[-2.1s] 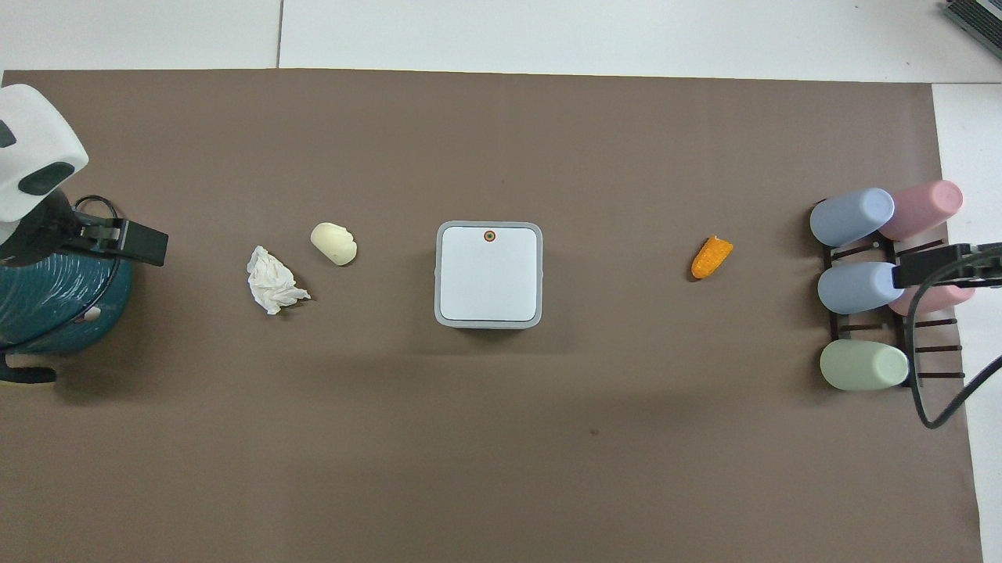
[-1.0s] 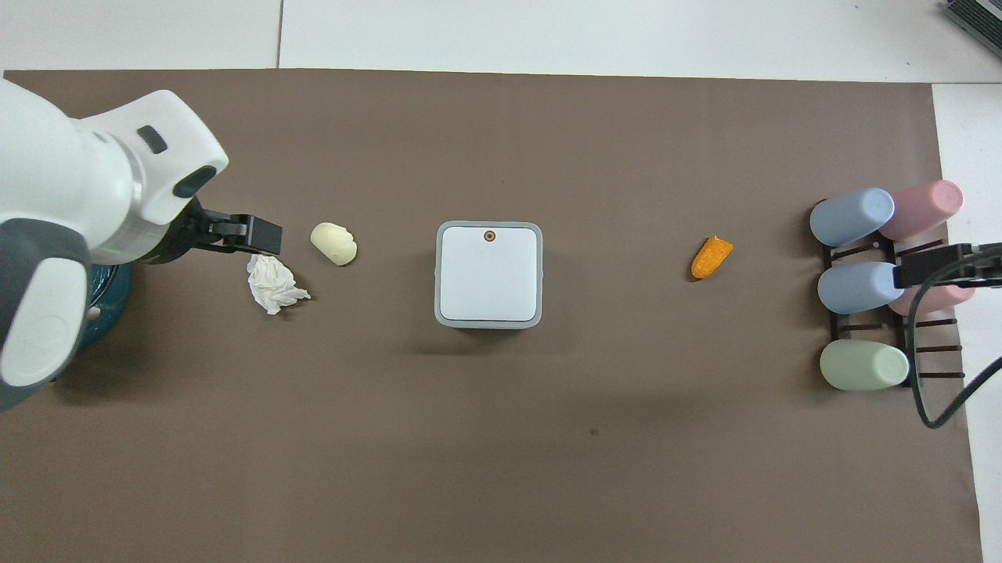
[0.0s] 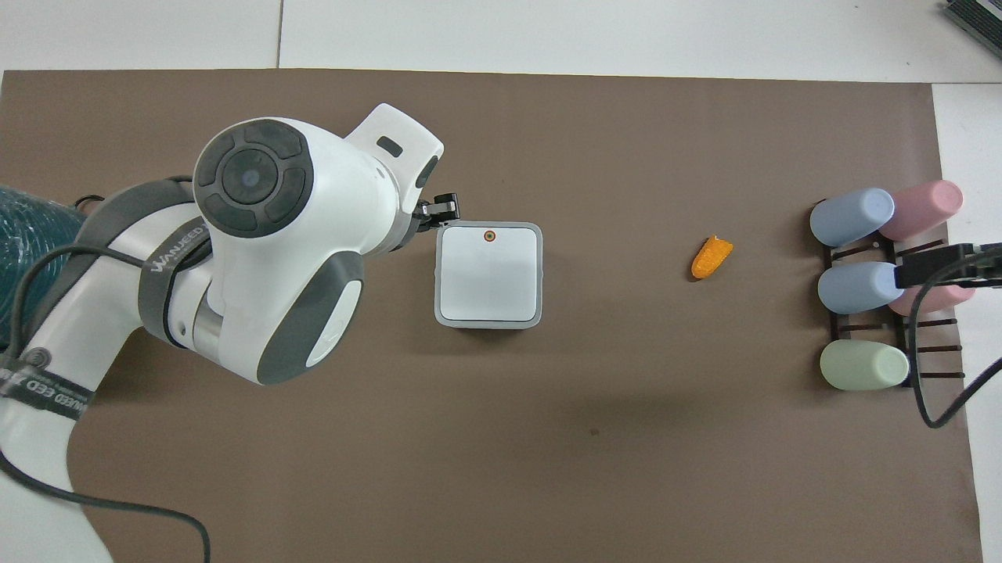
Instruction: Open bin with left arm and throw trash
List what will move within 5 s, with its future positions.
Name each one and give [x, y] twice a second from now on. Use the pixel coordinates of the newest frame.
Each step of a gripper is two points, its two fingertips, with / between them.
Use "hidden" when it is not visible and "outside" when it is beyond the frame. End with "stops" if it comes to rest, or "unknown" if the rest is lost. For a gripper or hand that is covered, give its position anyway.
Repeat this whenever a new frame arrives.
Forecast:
white bin lid: [488, 274] [488, 274] [488, 274] [488, 274] [488, 274] [488, 274] [488, 274] [488, 274] [488, 279] [488, 297] [488, 306]
robot's left gripper: [438, 217]/[395, 225] [446, 217]/[445, 218] [483, 228]/[482, 228] [491, 229]/[490, 229] [491, 227]/[491, 227] [492, 226]/[491, 226] [492, 226]/[491, 226] [485, 227]/[484, 228] [473, 236]/[473, 236] [445, 252]/[444, 252] [322, 246]/[320, 246]
robot's right gripper: [993, 275]/[903, 276] [994, 275]/[904, 276] [994, 275]/[904, 276] [994, 275]/[904, 276] [994, 275]/[904, 276] [994, 275]/[904, 276] [992, 276]/[903, 277] [992, 277]/[902, 277] [992, 277]/[902, 277] [934, 262]/[849, 247] [825, 237]/[755, 215]

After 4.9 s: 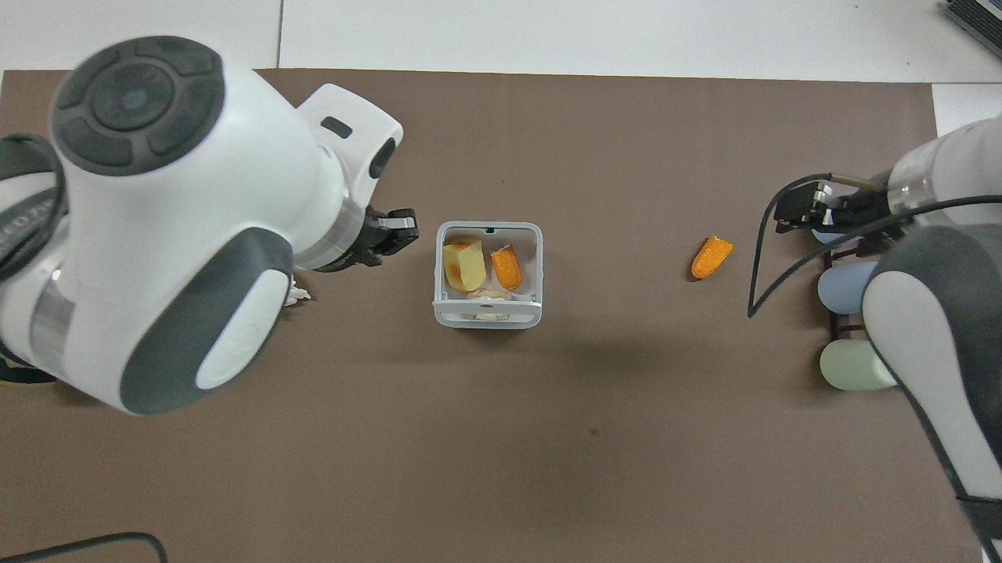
orange food piece: [712, 257] [712, 257] [712, 257] [712, 259] [711, 256] [677, 244] [589, 252] [504, 261] [481, 271] [476, 276] [488, 285]
robot's left gripper: [371, 254]/[370, 254] [166, 227]/[165, 227] [131, 221]/[94, 225] [163, 219]/[79, 226] [167, 226]/[82, 231] [175, 224]/[93, 229] [178, 224]/[97, 230] stops
robot's right gripper: [856, 245]/[782, 223] [776, 226]/[715, 206] [746, 255]/[694, 234] [740, 263]/[693, 243] [721, 257]/[701, 249] [689, 237]/[667, 230] [602, 245]/[580, 235] [518, 257]/[499, 243] [497, 272]/[479, 259] [510, 279]/[472, 251] [561, 242]/[507, 214]

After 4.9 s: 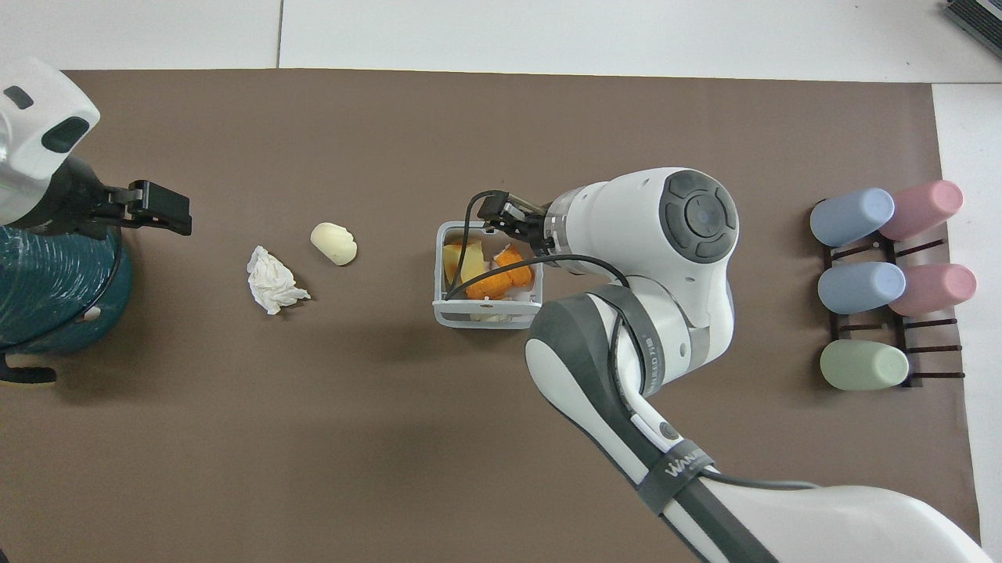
cream food piece: [333, 242] [333, 242] [333, 242] [333, 242] [333, 242] [333, 242] [333, 242] [333, 242] [335, 244] [341, 236] [398, 238]
robot's left gripper: [183, 224]/[102, 229] [199, 226]/[120, 230] [196, 231]/[115, 234] [186, 237]/[103, 240] [267, 201]/[194, 202] [333, 206]/[275, 212] [347, 232]/[296, 237] [350, 233]/[307, 238] [340, 235]/[324, 237] [329, 220]/[318, 222] [403, 222]/[394, 224]
robot's right gripper: [547, 252]/[495, 222] [661, 200]/[599, 186] [789, 209]/[716, 196] [934, 238]/[850, 229] [989, 267]/[899, 260] [973, 268]/[884, 262] [971, 269]/[882, 263] [971, 271]/[882, 265] [978, 271]/[888, 265] stops

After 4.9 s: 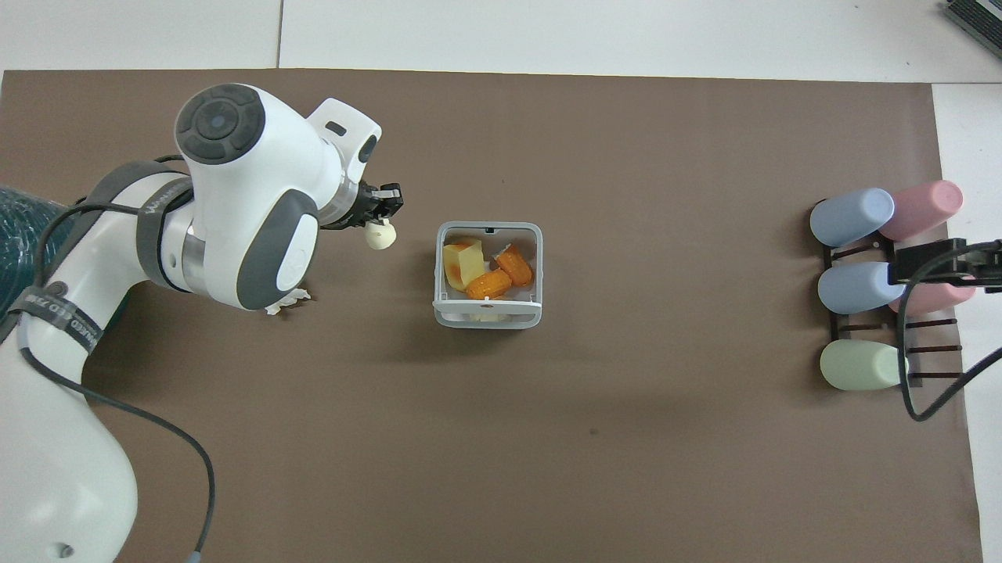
cream food piece: [377, 230] [457, 263] [479, 281] [513, 276] [520, 287] stops
crumpled white tissue: [276, 281] hidden hidden hidden [276, 281] [276, 281] [276, 281] [276, 281] [276, 285] [266, 256] [363, 244]
robot's left gripper: [375, 217]/[366, 219] [459, 247]/[450, 249] [485, 264]/[471, 269] [506, 256]/[449, 275] [439, 216]/[384, 238] [322, 221]/[266, 235] [301, 269]/[243, 281] [306, 283]/[252, 295] [283, 284]/[265, 288] [266, 252]/[264, 253] [361, 235]/[358, 236]
robot's right gripper: [986, 281]/[896, 273] [970, 275]/[882, 268] [968, 276]/[881, 269] [968, 276]/[881, 270] [968, 289]/[880, 284] stops

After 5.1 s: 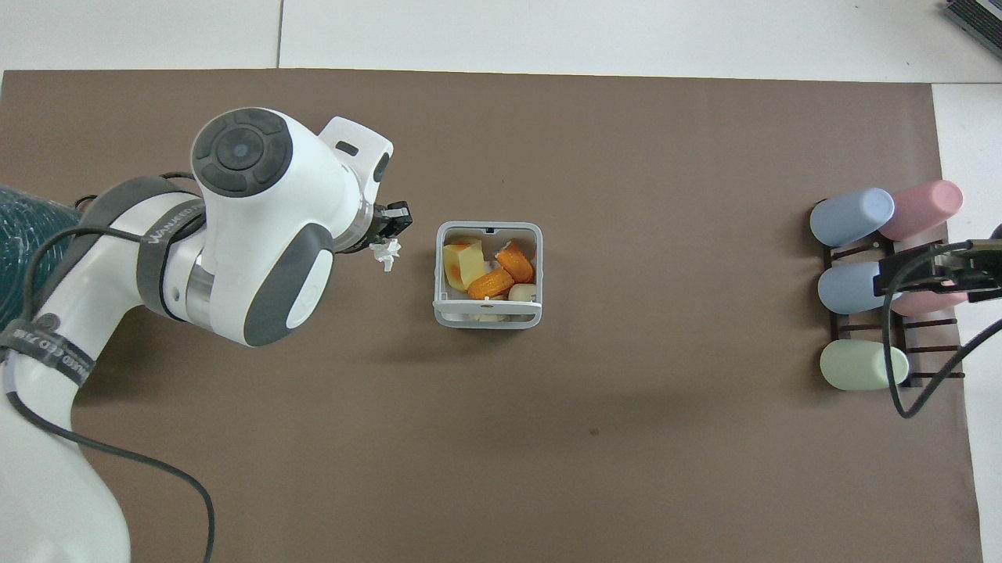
crumpled white tissue: [380, 242] [472, 263] [490, 280] [482, 271] stops
robot's left gripper: [379, 238]/[376, 239] [463, 252]/[460, 253] [496, 268]/[483, 274] [505, 256]/[463, 278] [460, 231]/[424, 252] [291, 197]/[249, 214] [182, 225]/[123, 235] [170, 261]/[70, 269] [182, 265]/[89, 269] [169, 244]/[77, 245] [171, 241]/[79, 242]

